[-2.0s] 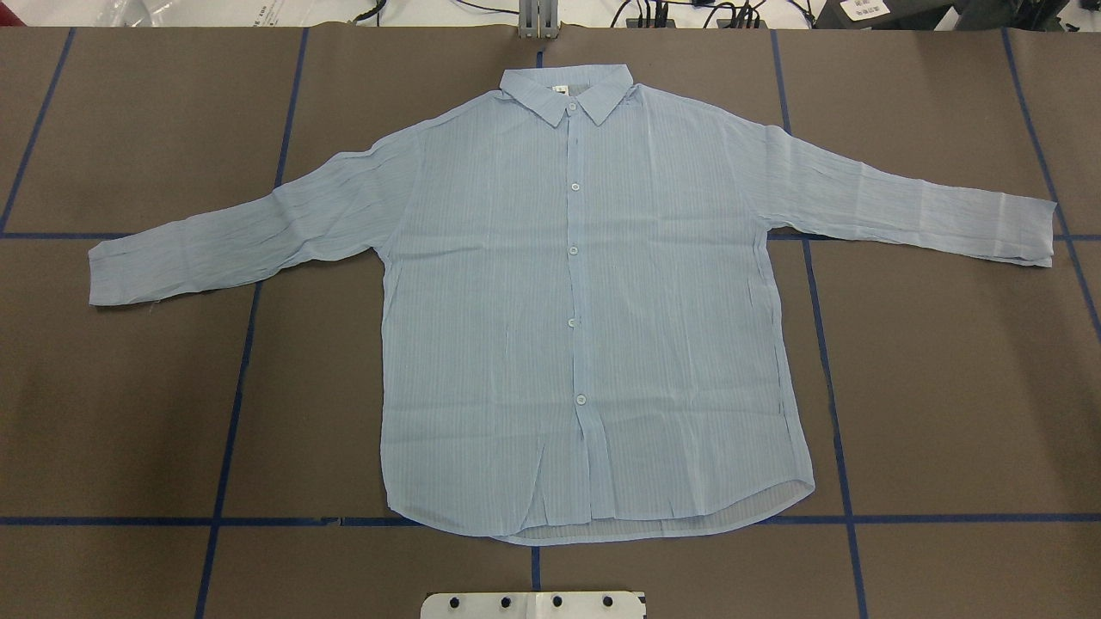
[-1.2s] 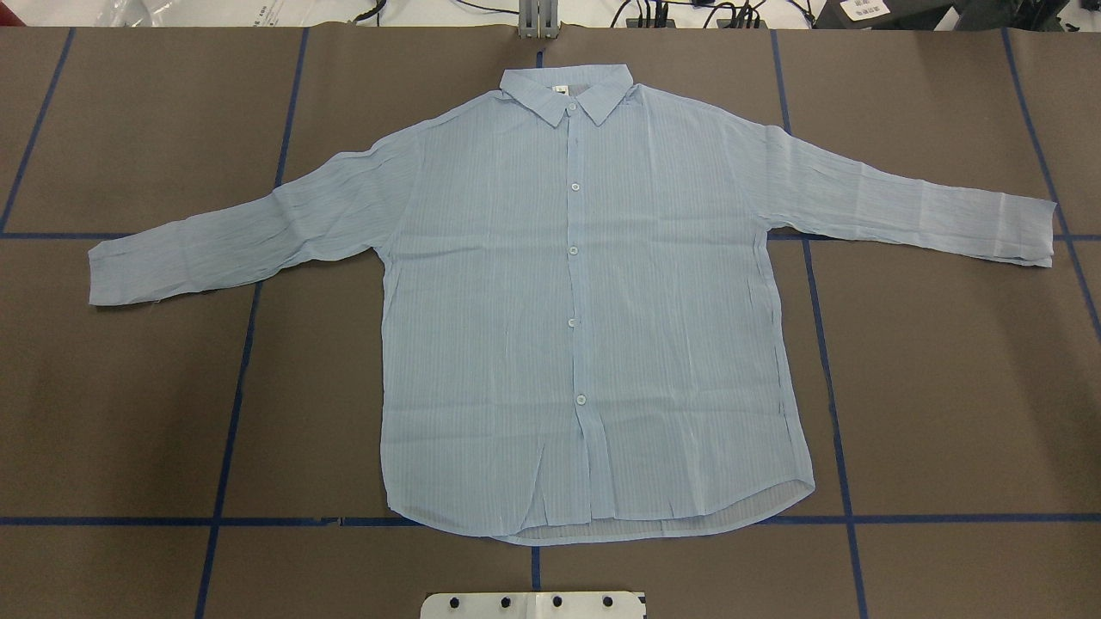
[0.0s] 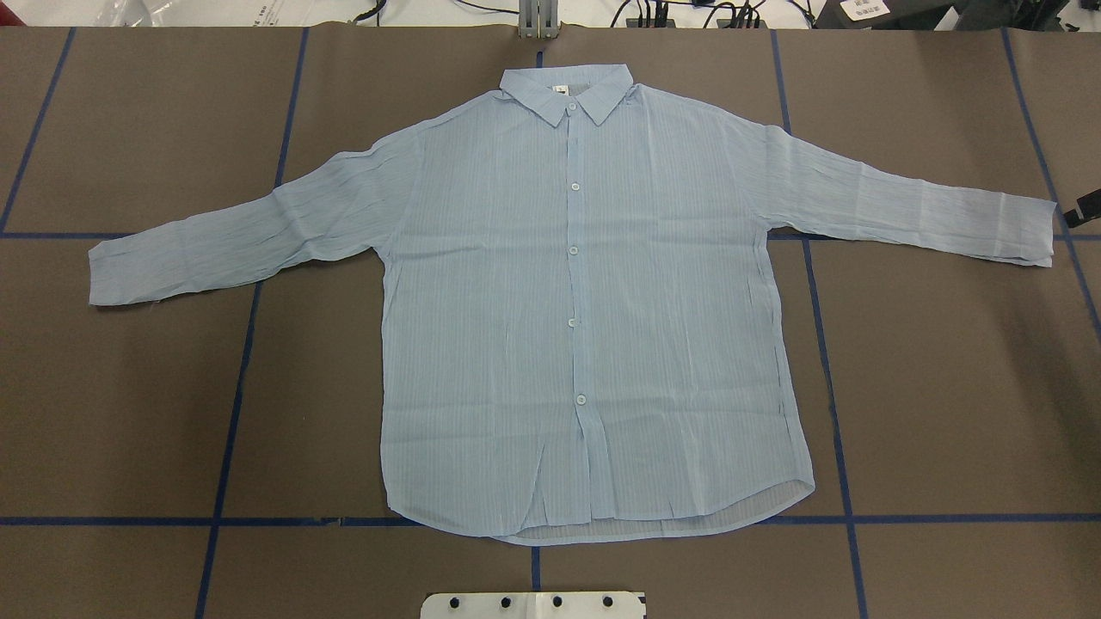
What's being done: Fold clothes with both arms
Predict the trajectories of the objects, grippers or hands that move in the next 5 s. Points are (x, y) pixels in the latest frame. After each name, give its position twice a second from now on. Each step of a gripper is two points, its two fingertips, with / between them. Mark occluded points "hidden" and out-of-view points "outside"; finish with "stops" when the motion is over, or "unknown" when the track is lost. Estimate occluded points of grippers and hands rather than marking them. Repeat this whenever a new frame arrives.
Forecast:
robot's right gripper: (1068, 223)/outside (1039, 212)/(1091, 203) (1035, 204)/(1088, 197) (1019, 216)/(1073, 214) (1011, 232)/(1065, 231) (1011, 236)/(1064, 235) (1015, 239)/(1060, 239) (1017, 242)/(1063, 243) (1019, 245)/(1064, 245) (1024, 246)/(1057, 246) (1023, 239)/(1049, 239)

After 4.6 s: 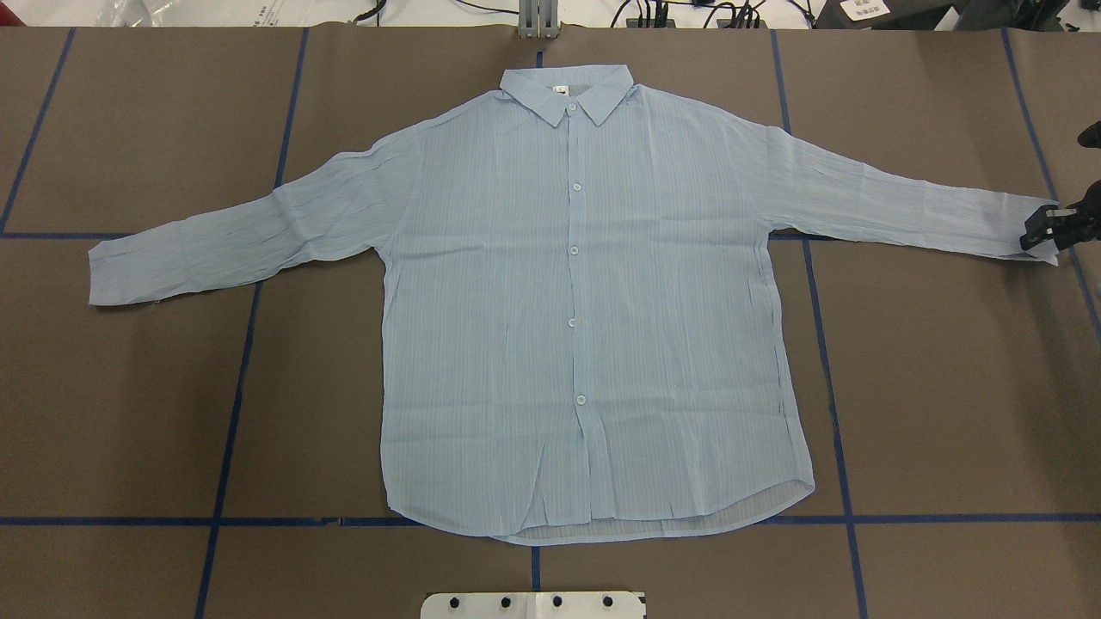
light blue shirt: (580, 292) (580, 292) (580, 292) (580, 292) (578, 292) (570, 292) (558, 293) (547, 297) (538, 301) stops
robot's right gripper: (1024, 246)/(1056, 246) (1023, 236)/(1049, 236) (1024, 233)/(1050, 233) (1033, 231)/(1037, 231) (1007, 202)/(1007, 202) (929, 135)/(929, 135) (802, 47)/(802, 47) (622, 23)/(622, 23) (527, 112)/(527, 112) (465, 177)/(488, 166) (442, 187)/(501, 163)

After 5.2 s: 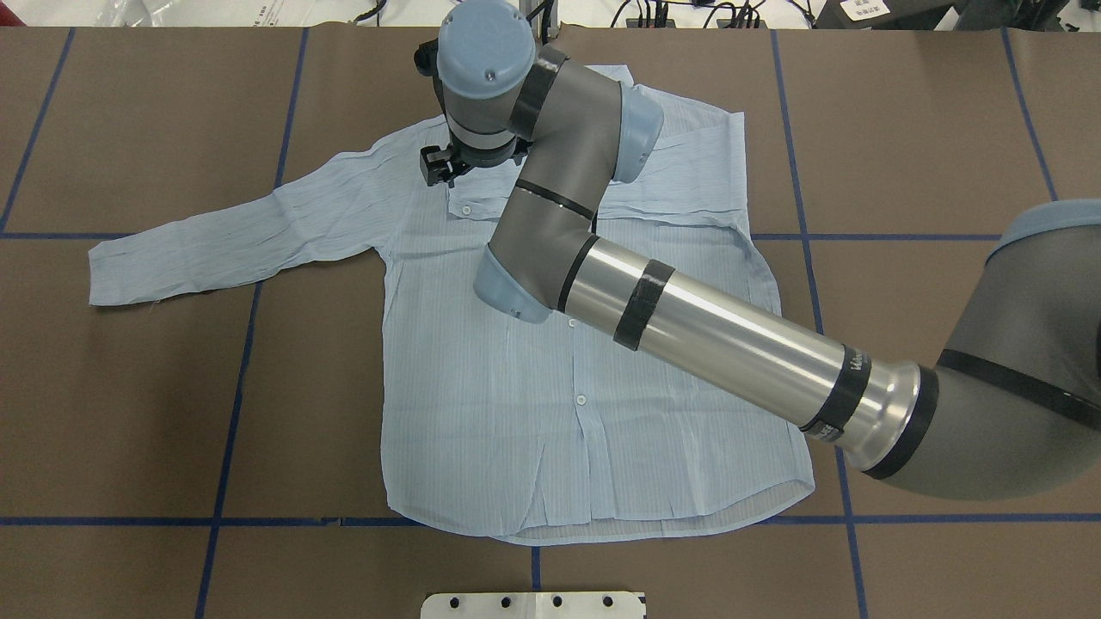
robot's left gripper: outside outside/(45, 202) (69, 268)/(125, 251) (68, 278)/(119, 263) (77, 284)/(121, 272) (83, 286)/(121, 275) (85, 287)/(116, 279) (87, 289)/(110, 283) (93, 288)/(109, 284) (110, 274)/(111, 274) (144, 223)/(144, 223)
robot's right gripper: (453, 180)/(514, 159) (532, 162)/(596, 148) (580, 162)/(645, 149) (583, 163)/(647, 151) (585, 164)/(649, 152) (587, 166)/(651, 154) (589, 167)/(653, 155) (590, 168)/(654, 156) (593, 169)/(656, 158) (606, 169)/(669, 158) (680, 165)/(743, 157)

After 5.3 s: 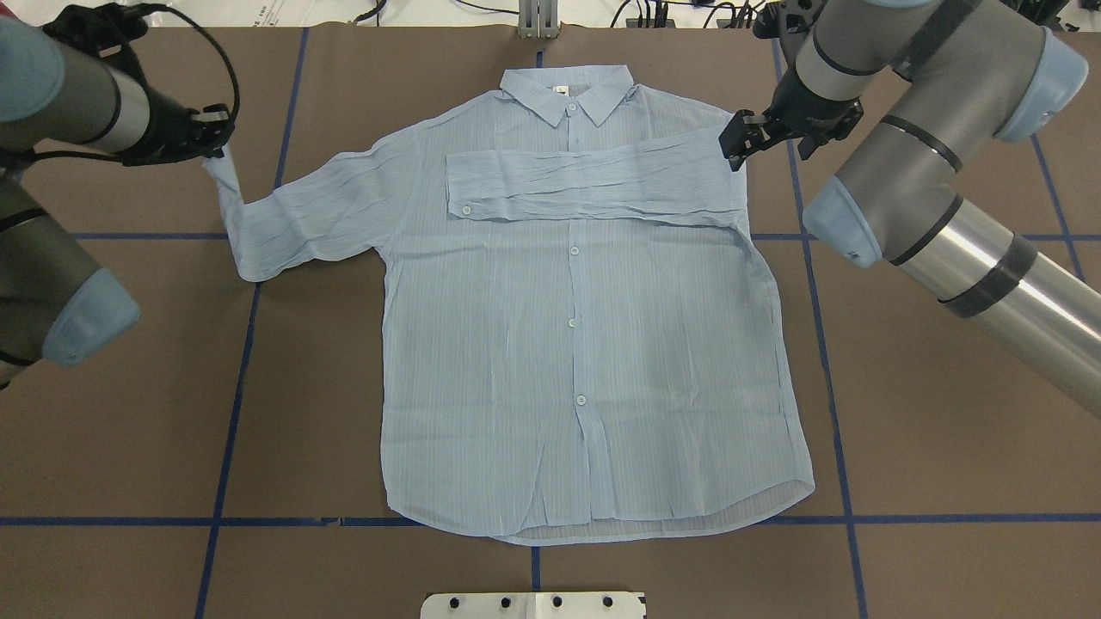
light blue shirt: (554, 301) (569, 305) (584, 309) stops
robot's left gripper: (221, 149)/(222, 149) (371, 65)/(371, 65) (535, 30)/(536, 29) (583, 95)/(583, 94) (650, 169)/(650, 169) (697, 233)/(728, 210) (641, 241)/(698, 202) (553, 250)/(611, 218) (437, 283)/(501, 260) (420, 290)/(485, 267) (420, 291)/(485, 268)
robot's right gripper: (736, 166)/(800, 155) (816, 166)/(880, 149) (837, 170)/(900, 154) (838, 172)/(901, 156) (839, 174)/(902, 158) (833, 172)/(896, 157) (823, 175)/(885, 163) (807, 201)/(870, 197) (772, 299)/(833, 299) (764, 400)/(828, 398) (762, 441)/(826, 438)

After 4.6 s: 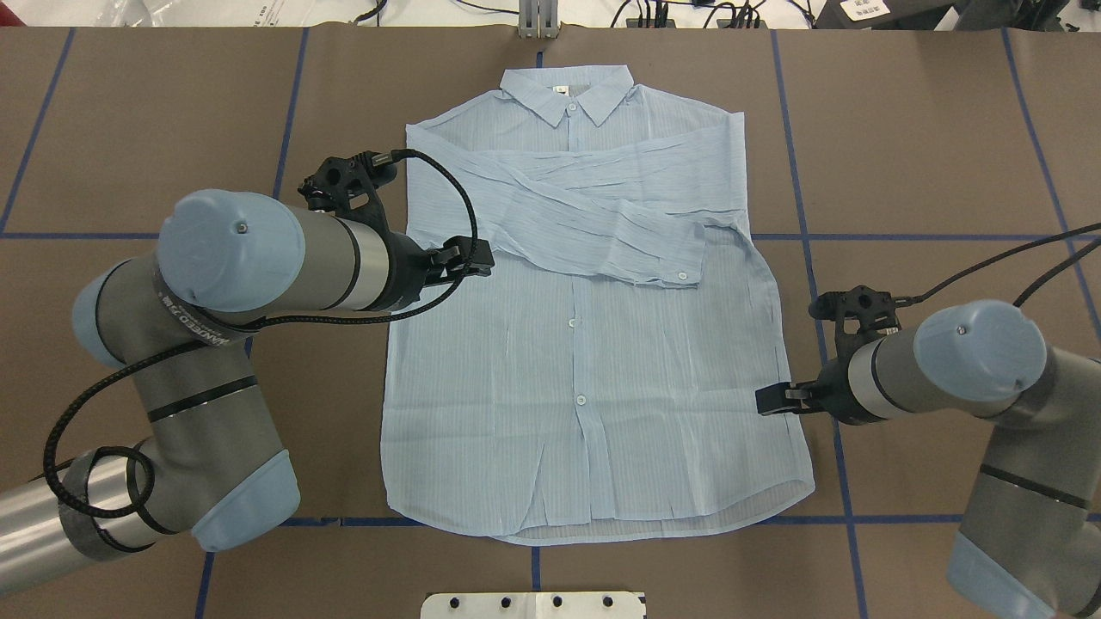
robot's right gripper: (762, 416)/(825, 414) (765, 446)/(828, 444) (769, 463)/(826, 460) (775, 471)/(823, 469) (782, 473)/(822, 472) (787, 478)/(827, 477) (790, 483)/(829, 482) (790, 488)/(825, 487) (800, 489)/(817, 489) (803, 489)/(816, 489) (802, 486)/(802, 486)

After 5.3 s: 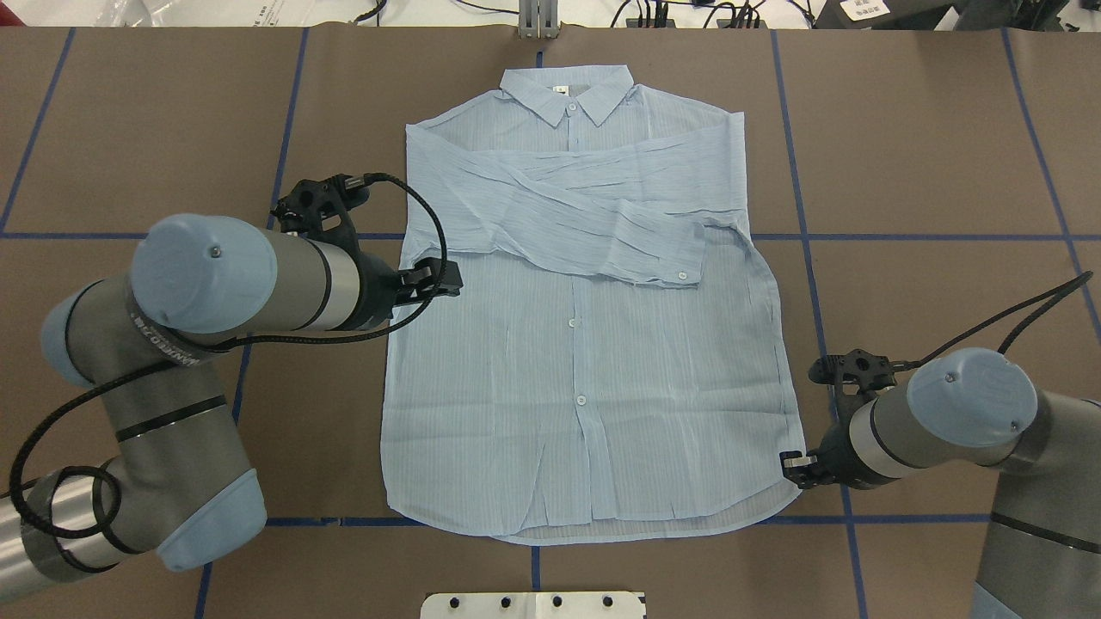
robot's left gripper: (385, 319)/(446, 299) (366, 432)/(426, 412) (367, 490)/(426, 474) (373, 500)/(420, 488) (377, 506)/(417, 497) (381, 507)/(412, 500) (390, 505)/(403, 502) (399, 493)/(399, 493) (393, 463)/(394, 463) (382, 448)/(382, 448) (386, 449)/(387, 449)
robot's right gripper: (799, 479)/(800, 479) (799, 465)/(799, 465) (798, 462)/(798, 462) (799, 457)/(800, 457) (802, 456)/(802, 456) (802, 456)/(803, 456) (803, 455)/(804, 455) (806, 446)/(806, 446) (809, 430)/(809, 430) (813, 421)/(813, 421) (814, 419)/(815, 419)

